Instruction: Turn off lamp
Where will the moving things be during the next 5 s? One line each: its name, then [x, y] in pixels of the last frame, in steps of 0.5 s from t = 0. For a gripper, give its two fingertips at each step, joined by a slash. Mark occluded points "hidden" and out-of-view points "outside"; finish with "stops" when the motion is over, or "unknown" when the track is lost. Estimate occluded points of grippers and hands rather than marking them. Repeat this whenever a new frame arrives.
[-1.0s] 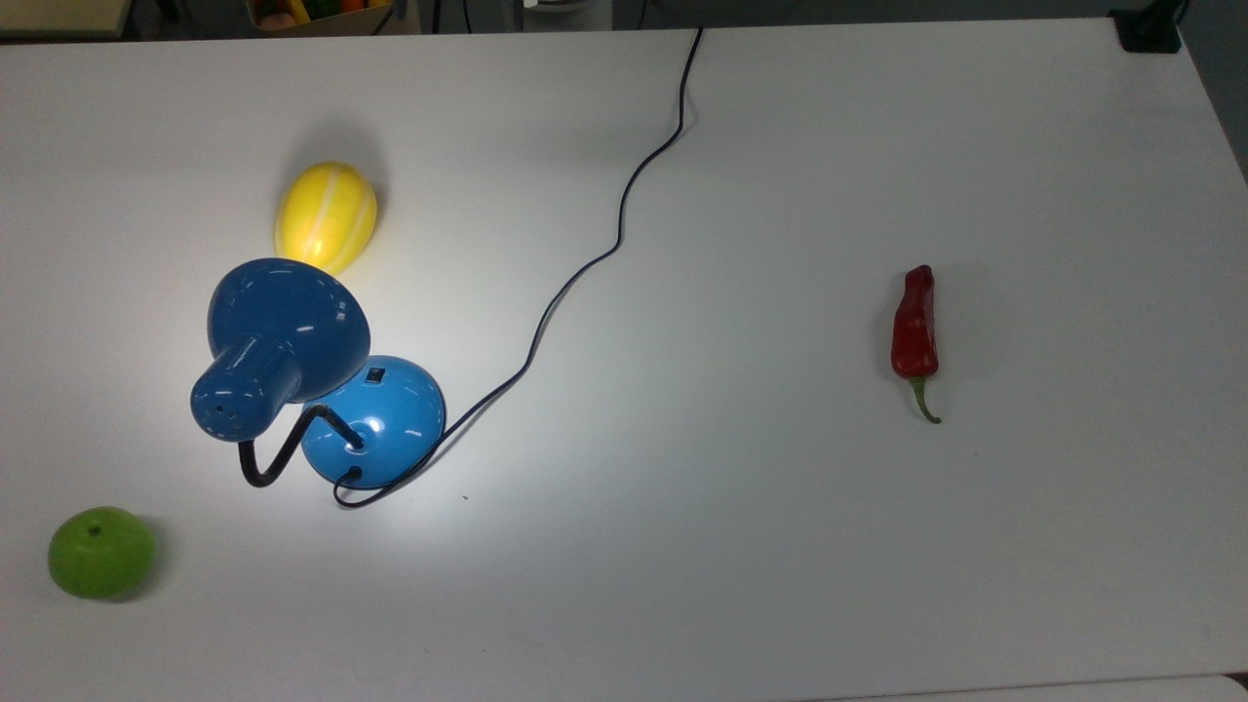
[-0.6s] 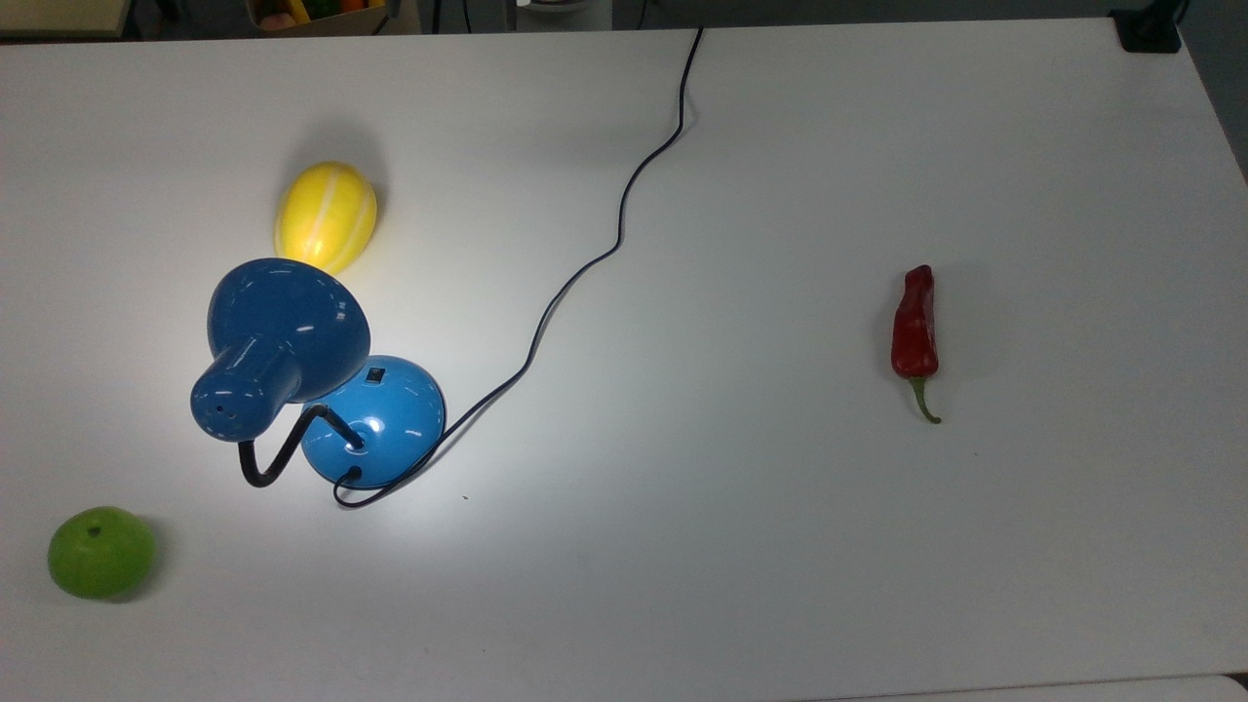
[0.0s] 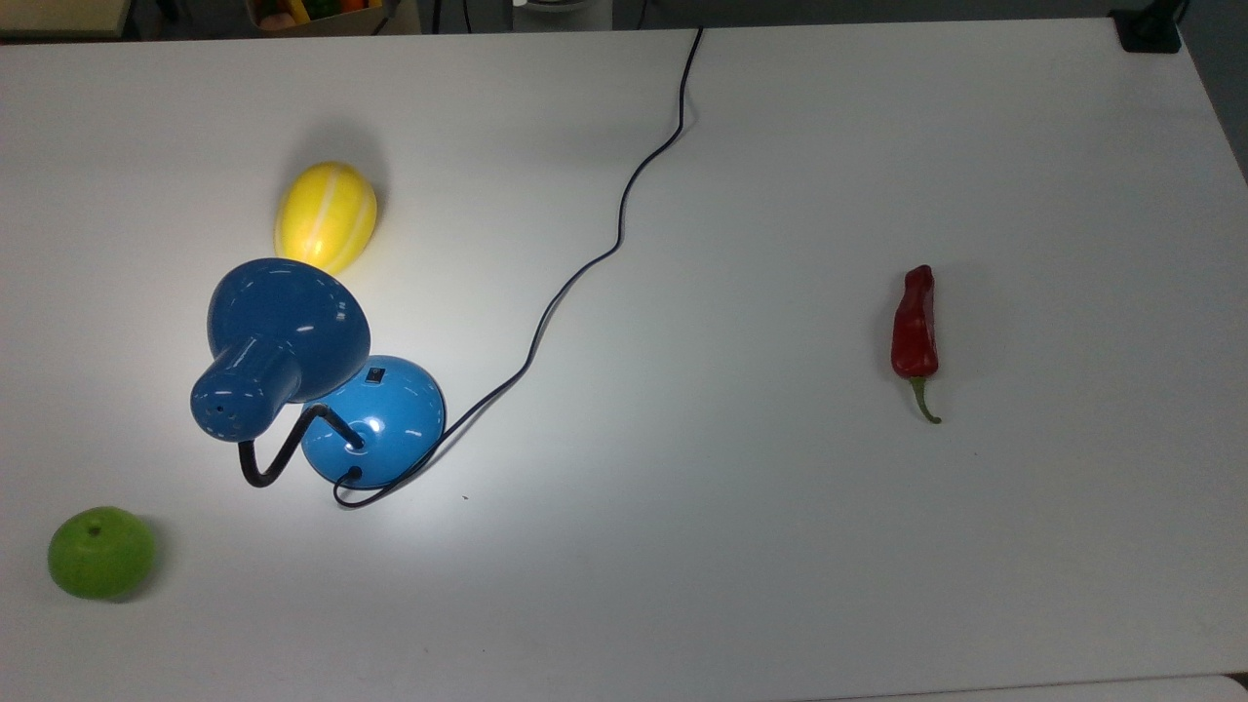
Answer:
gripper: [394, 9]/[503, 20] [433, 24]/[468, 28] [448, 30]/[449, 30] [398, 117]/[399, 118] [379, 218]/[380, 218] [348, 295]/[349, 295] [354, 340]/[355, 340] [361, 356]/[362, 356] [367, 358]/[368, 358] [374, 362]/[375, 362] [378, 365]/[378, 365]

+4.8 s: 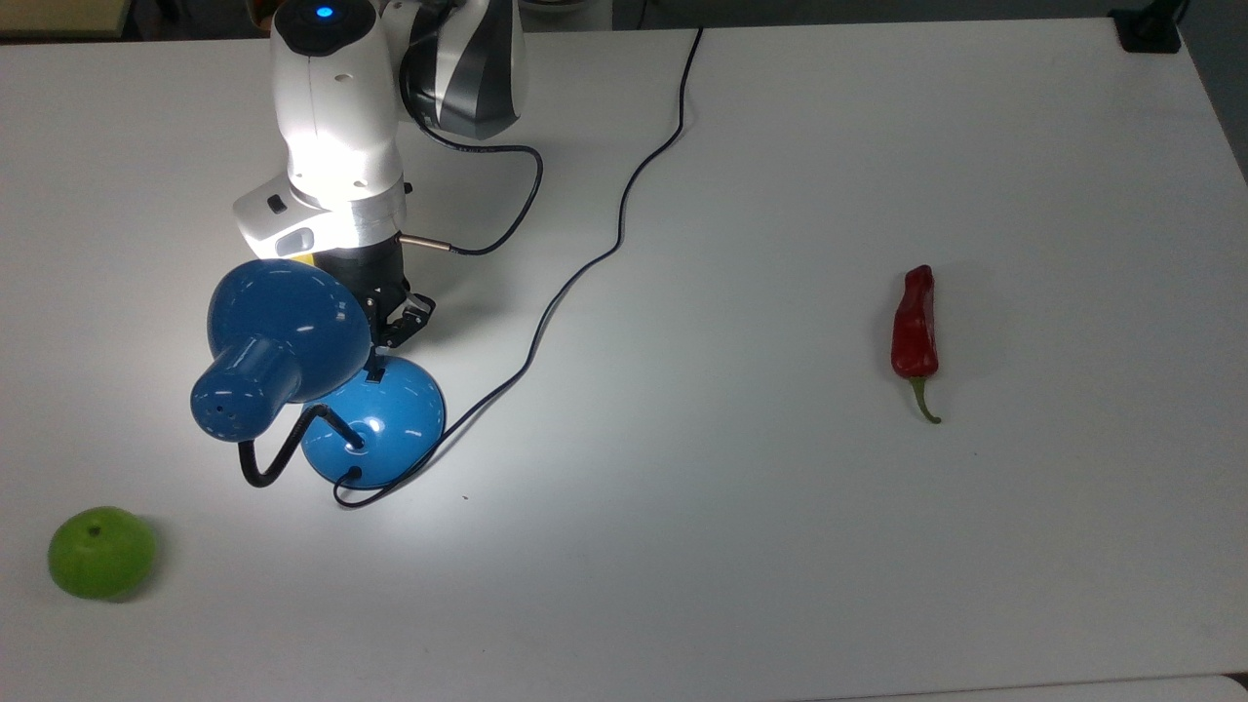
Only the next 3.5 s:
gripper: [376, 364]/[377, 364] [378, 365]/[379, 365] [380, 363]/[381, 363] [393, 341]/[394, 341] [435, 270]/[436, 271] [517, 144]/[518, 144] [515, 80]/[516, 80] [491, 63]/[519, 65]

